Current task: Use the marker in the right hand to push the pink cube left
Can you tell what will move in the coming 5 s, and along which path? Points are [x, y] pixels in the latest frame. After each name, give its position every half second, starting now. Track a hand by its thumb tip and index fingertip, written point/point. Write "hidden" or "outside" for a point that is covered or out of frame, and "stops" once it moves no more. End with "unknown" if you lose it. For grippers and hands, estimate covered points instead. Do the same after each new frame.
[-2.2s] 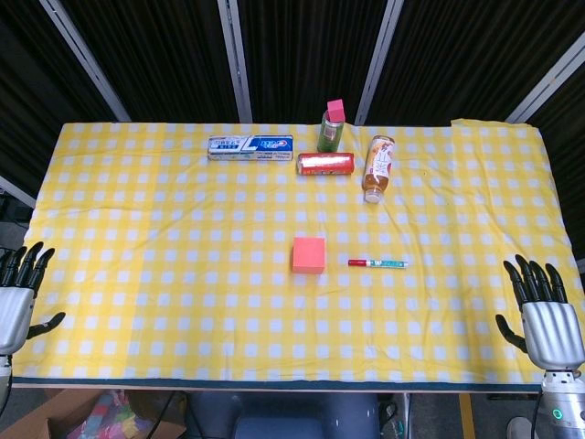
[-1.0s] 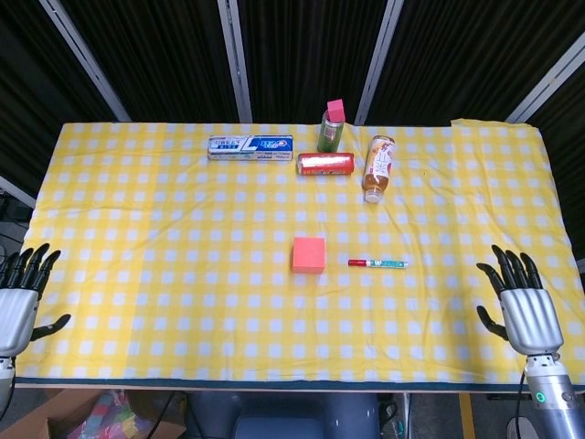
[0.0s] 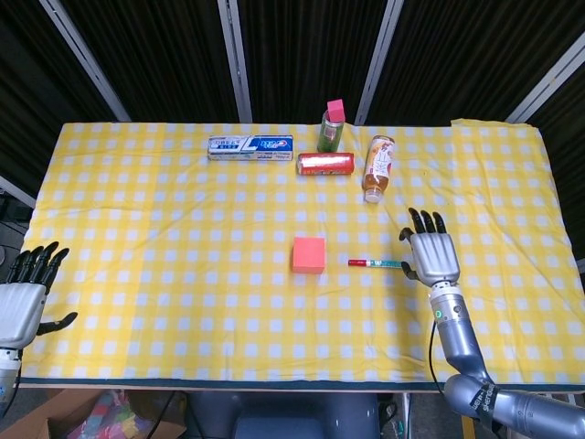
large pink cube: [309, 255] [309, 255] [309, 255] [309, 255] [309, 255] [309, 255] [309, 255] [309, 255] [309, 255] [303, 254] [294, 252]
marker with red cap: [378, 263] [378, 263] [378, 263] [378, 263] [378, 264] [378, 265] [377, 261] [371, 263] [363, 264] [349, 263] [336, 263]
right robot hand: [403, 262]/[400, 239] [393, 267]/[392, 250] [385, 268]/[384, 252] [381, 268]/[380, 253] [381, 268]/[380, 255] [383, 269]/[383, 259] [381, 264]/[382, 255] [375, 266]/[375, 257] [366, 267]/[366, 258] [352, 266]/[352, 257] [340, 267]/[339, 257]

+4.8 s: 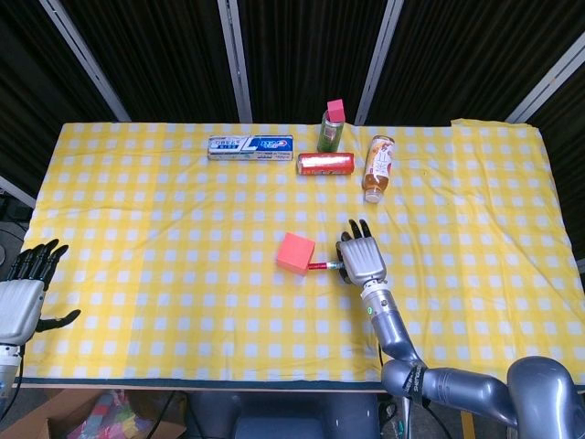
large pink cube: [295, 253] [292, 252] [291, 252] [283, 251] [272, 251] [272, 251] [271, 251] [251, 252] [238, 254] [223, 257] [215, 258]
marker with red cap: [337, 265] [337, 261] [343, 259] [328, 257] [320, 256] [332, 254] [319, 252] [300, 252] [286, 254] [270, 260] [263, 263]
right robot hand: [341, 268]/[340, 259] [341, 265]/[339, 256] [346, 263]/[344, 254] [332, 260]/[330, 251] [324, 259]/[321, 250] [335, 258]/[333, 249] [323, 256]/[321, 247] [303, 255]/[301, 246] [289, 257]/[286, 248] [274, 263]/[270, 254] [266, 266]/[262, 256]

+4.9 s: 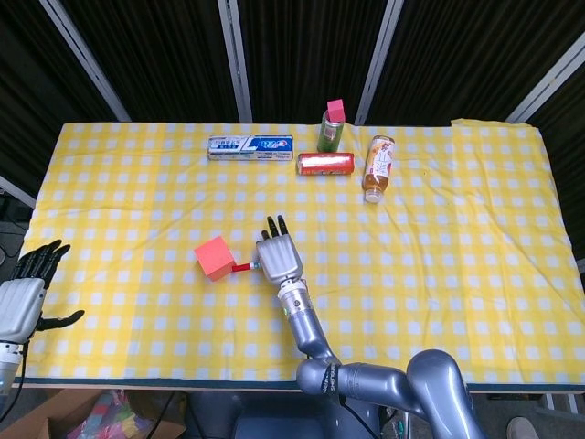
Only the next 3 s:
marker with red cap: [261, 264] [272, 257] [330, 250] [369, 251] [376, 246] [374, 240] [372, 236]
right robot hand: [264, 267]/[260, 258] [275, 260]/[271, 251] [334, 253]/[330, 240] [372, 255]/[370, 240] [381, 258]/[378, 230] [406, 261]/[401, 221] [424, 263]/[420, 216]

